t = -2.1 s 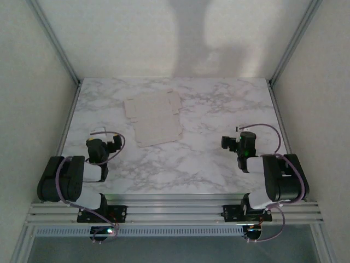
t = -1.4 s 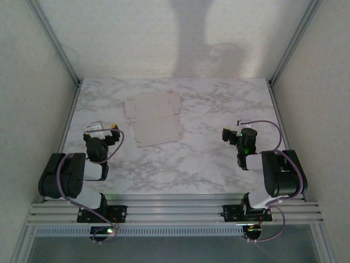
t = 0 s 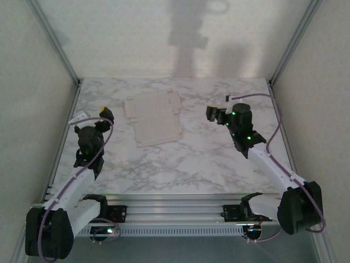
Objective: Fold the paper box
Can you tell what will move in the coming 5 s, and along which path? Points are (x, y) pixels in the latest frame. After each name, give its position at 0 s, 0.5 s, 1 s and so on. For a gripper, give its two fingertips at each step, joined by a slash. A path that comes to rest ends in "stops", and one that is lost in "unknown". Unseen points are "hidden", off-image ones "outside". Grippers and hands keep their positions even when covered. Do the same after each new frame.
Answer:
white cardboard box blank: (154, 118) (154, 118) (155, 118) (156, 120) (174, 135) (178, 146) stops
robot's left gripper: (85, 118)/(103, 108) (100, 122)/(116, 112) (107, 122)/(120, 112) (110, 121)/(123, 112) (118, 125)/(130, 116) (131, 133)/(143, 125) (138, 124)/(148, 120) (144, 123)/(152, 121) (147, 127)/(153, 126) (150, 127)/(153, 127) (155, 124)/(156, 123)
robot's right gripper: (211, 107)/(230, 107) (162, 118)/(180, 114) (152, 123)/(168, 123) (157, 130)/(174, 131) (175, 145)/(193, 147) (174, 157)/(192, 162) (175, 151)/(192, 152) (178, 150)/(195, 149) (179, 149)/(197, 148) (180, 150)/(198, 149) (185, 143)/(200, 141)

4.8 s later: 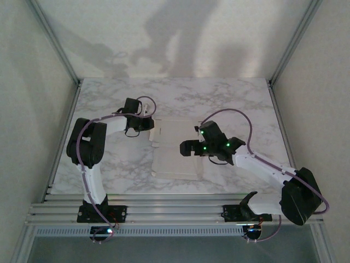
white cardboard box blank: (178, 148) (182, 144) (185, 150) (185, 151) (185, 153) (184, 154) (182, 155) (180, 155) (177, 157) (177, 156) (178, 152)
robot's left gripper: (153, 126)/(154, 126) (160, 118)/(161, 118) (167, 120)/(167, 121) (169, 122)/(169, 122) (170, 122)/(170, 123) (171, 121)/(171, 121) (171, 121)/(171, 122) (171, 121)/(171, 122) (171, 121)/(171, 122) (170, 116)/(173, 119) (177, 106)/(182, 106)
robot's right gripper: (182, 149)/(200, 148) (190, 124)/(201, 121) (195, 114)/(203, 112) (194, 117)/(201, 115) (190, 119)/(197, 118) (190, 123)/(193, 122) (192, 123)/(193, 122) (190, 126)/(192, 125) stops

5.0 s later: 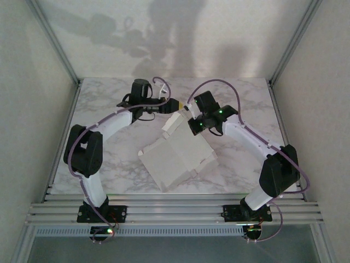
white cardboard box blank: (178, 152) (178, 154) (178, 154) (179, 154) (181, 153) (178, 151) (175, 147) (172, 143) stops
robot's left gripper: (177, 106)/(182, 106) (182, 107)/(188, 105) (185, 106)/(189, 105) (188, 112)/(191, 110) (187, 113)/(191, 112) (177, 109)/(190, 106) (175, 107)/(186, 103) (181, 106)/(188, 102) (182, 105)/(190, 101) (185, 107)/(190, 105) (187, 109)/(191, 108)

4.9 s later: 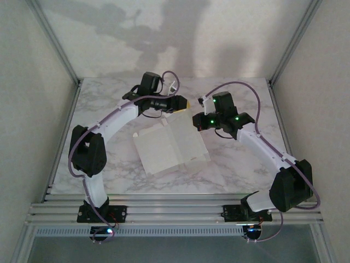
robot's left gripper: (186, 109)/(190, 107) (189, 111)/(193, 110) (192, 114)/(196, 113) (191, 117)/(194, 117) (189, 116)/(193, 116) (167, 113)/(173, 113) (160, 120)/(168, 120) (160, 124)/(168, 124) (163, 124)/(169, 124) (162, 121)/(170, 122) (166, 119)/(173, 120)

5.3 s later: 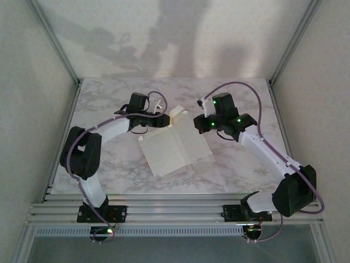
white cardboard box blank: (178, 145) (177, 145) (177, 145) (178, 146) (174, 151) (170, 155) (170, 155) (171, 155) (174, 153) (183, 145) (190, 135)
robot's left gripper: (167, 121)/(171, 122) (171, 126)/(173, 127) (174, 132)/(176, 132) (175, 131)/(178, 131) (167, 133)/(171, 132) (155, 122)/(161, 122) (156, 119)/(163, 122) (161, 121)/(164, 124) (162, 122)/(163, 123) (163, 120)/(163, 120) (162, 119)/(163, 119)
robot's right gripper: (195, 122)/(195, 122) (194, 122)/(194, 122) (194, 123)/(194, 123) (191, 123)/(191, 123) (185, 124)/(185, 124) (181, 127)/(181, 127) (180, 126)/(180, 126) (180, 127)/(180, 127) (177, 125)/(179, 124) (177, 128)/(185, 123) (183, 154)/(186, 153)

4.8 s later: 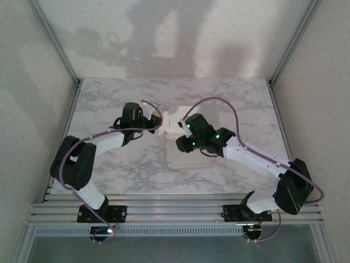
white cardboard box blank: (190, 135) (191, 135) (191, 135) (191, 136) (190, 138) (189, 141) (188, 141) (188, 142) stops
robot's left gripper: (162, 119)/(163, 119) (162, 119)/(163, 119) (163, 119)/(165, 120) (165, 120)/(166, 121) (167, 123)/(168, 123) (168, 125)/(169, 126) (168, 125)/(169, 126) (169, 126)/(170, 126) (169, 126)/(171, 127) (169, 130)/(171, 130) (169, 132)/(171, 133)
robot's right gripper: (179, 143)/(184, 141) (185, 160)/(185, 159) (183, 160)/(183, 160) (178, 158)/(178, 158) (177, 158)/(177, 158) (174, 158)/(174, 158) (173, 158)/(173, 158) (174, 157)/(174, 157) (177, 145)/(179, 144) (186, 114)/(191, 113) (173, 108)/(182, 106)

